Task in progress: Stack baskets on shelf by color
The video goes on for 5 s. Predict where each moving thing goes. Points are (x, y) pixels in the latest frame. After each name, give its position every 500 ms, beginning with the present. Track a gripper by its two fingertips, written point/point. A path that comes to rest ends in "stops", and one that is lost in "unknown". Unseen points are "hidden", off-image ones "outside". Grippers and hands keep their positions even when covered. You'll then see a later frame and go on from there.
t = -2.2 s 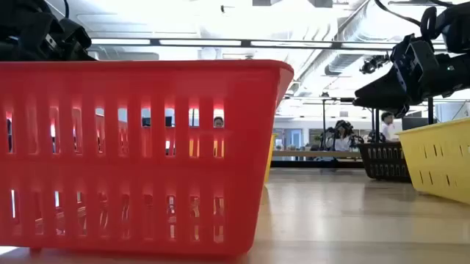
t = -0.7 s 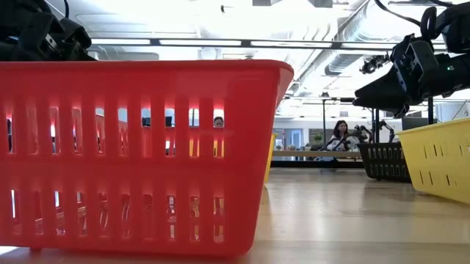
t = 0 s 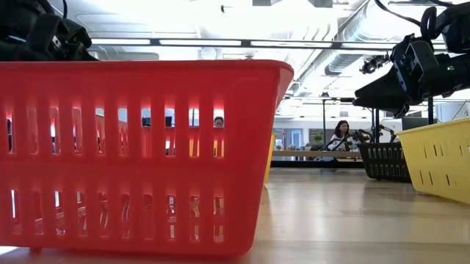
robot's left gripper: (128, 83)/(126, 78) (130, 69)/(128, 62) (131, 70)/(129, 61) (133, 79)/(133, 61) (133, 18)/(128, 0) outside (133, 3)/outside (106, 52)/(97, 39) (91, 105)/(80, 99) (80, 138)/(69, 137) (65, 154)/(62, 154)

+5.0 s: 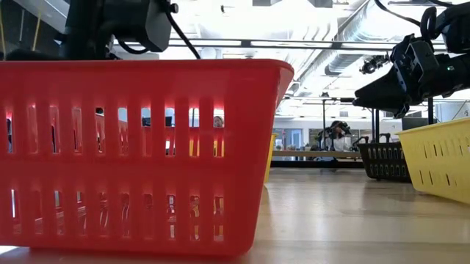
black plastic basket: hidden hidden (119, 75) (173, 28) (191, 26) (181, 31) (179, 42) (186, 52) (189, 50) (191, 47) (194, 43)
robot's left gripper: (65, 154)/(62, 154) (80, 123)/(79, 123) (128, 50)/(128, 50) (172, 7)/(171, 6) (187, 14)/(187, 14) (174, 22)/(173, 22) (153, 43)/(153, 43) (156, 48)/(156, 48) (158, 45)/(157, 45) (165, 38)/(164, 38) (175, 35)/(173, 36)
robot's right gripper: (354, 98)/(353, 105) (354, 96)/(354, 106) (353, 93)/(355, 108) (351, 50)/(350, 68) (333, 9)/(335, 26) (284, 4)/(290, 22) outside/(251, 14) (230, 16)/(241, 34) (230, 27)/(242, 43) (236, 38)/(248, 53) (242, 47)/(243, 48)

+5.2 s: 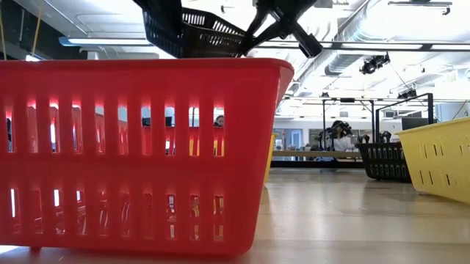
black plastic basket: (195, 42) (198, 44) (216, 56) (260, 46) (278, 46) (288, 54) (289, 81) (288, 109) (287, 129) (283, 136) (282, 137)
robot's left gripper: (178, 36)/(174, 38) (183, 34)/(163, 42) (194, 24)/(177, 37) (184, 4)/(171, 10) (185, 14)/(181, 18) (183, 34)/(181, 36) (180, 46)/(180, 46) (180, 51)/(179, 52) stops
robot's right gripper: (242, 49)/(243, 50) (243, 54)/(243, 54) (254, 66)/(254, 66) (278, 59)/(278, 59) (294, 43)/(294, 43) (299, 51)/(299, 51) (296, 82)/(296, 82) (293, 110)/(293, 110) (294, 127)/(294, 127) (288, 129)/(288, 129) (288, 130)/(288, 130)

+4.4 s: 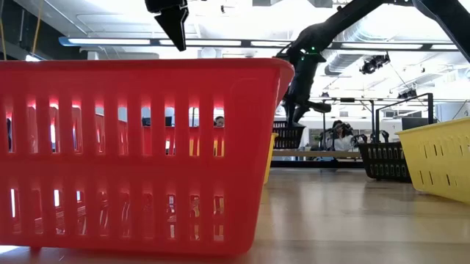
yellow plastic basket: (454, 161) (454, 161) (454, 161) (454, 161) (454, 161) (454, 161) (454, 161) (454, 161) (454, 161) (454, 160) (453, 150)
robot's left gripper: (184, 50)/(182, 51) (184, 50)/(182, 51) (184, 50)/(182, 52) (184, 50)/(182, 51) (180, 41)/(177, 38) (178, 37)/(175, 34) (177, 37)/(176, 33) (177, 36)/(176, 30) stops
robot's right gripper: (289, 130)/(289, 130) (288, 130)/(288, 130) (284, 129)/(288, 130) (300, 116)/(304, 117) (307, 69)/(311, 71) (343, 16)/(345, 21) outside outside outside outside outside

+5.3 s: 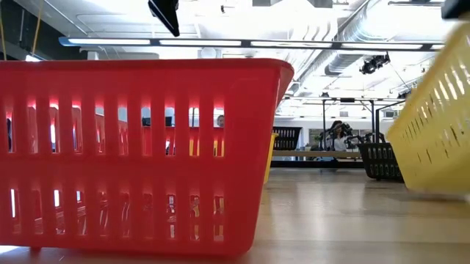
yellow plastic basket: (449, 121) (383, 40) (327, 35) (327, 63) (326, 92) (326, 119) (327, 136) stops
robot's left gripper: (177, 36)/(176, 30) (177, 36)/(176, 30) (178, 36)/(176, 30) (177, 36)/(178, 29) (177, 36)/(179, 29) (176, 36)/(179, 29) (176, 37)/(179, 29) (176, 37)/(180, 29) (174, 36)/(181, 25) (159, 28)/(172, 13) (106, 48)/(122, 36)
robot's right gripper: outside outside (329, 25)/(329, 25) (329, 39)/(329, 39) (338, 87)/(338, 87) (335, 121)/(335, 121) (336, 135)/(336, 135) (337, 136)/(335, 135) (344, 119)/(341, 119) (331, 78)/(331, 82) (343, 38)/(343, 46)

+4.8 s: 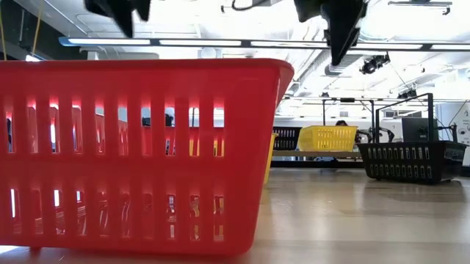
red plastic basket: (132, 155) (132, 155) (132, 155) (147, 143) (218, 83) (290, 22) (327, 7) (336, 1) (325, 19) (325, 25) (328, 26)
robot's left gripper: (128, 40)/(142, 26) (106, 54)/(127, 37) (115, 86)/(146, 66) (108, 148)/(146, 135) (138, 155)/(157, 148) (223, 56)/(224, 55) (258, 30)/(259, 29) (285, 19)/(286, 18) (270, 41)/(271, 41) (263, 52)/(264, 51) (274, 44)/(275, 43)
robot's right gripper: (338, 55)/(338, 61) (336, 11)/(335, 23) outside outside outside outside outside outside outside outside (354, 29)/(352, 31)

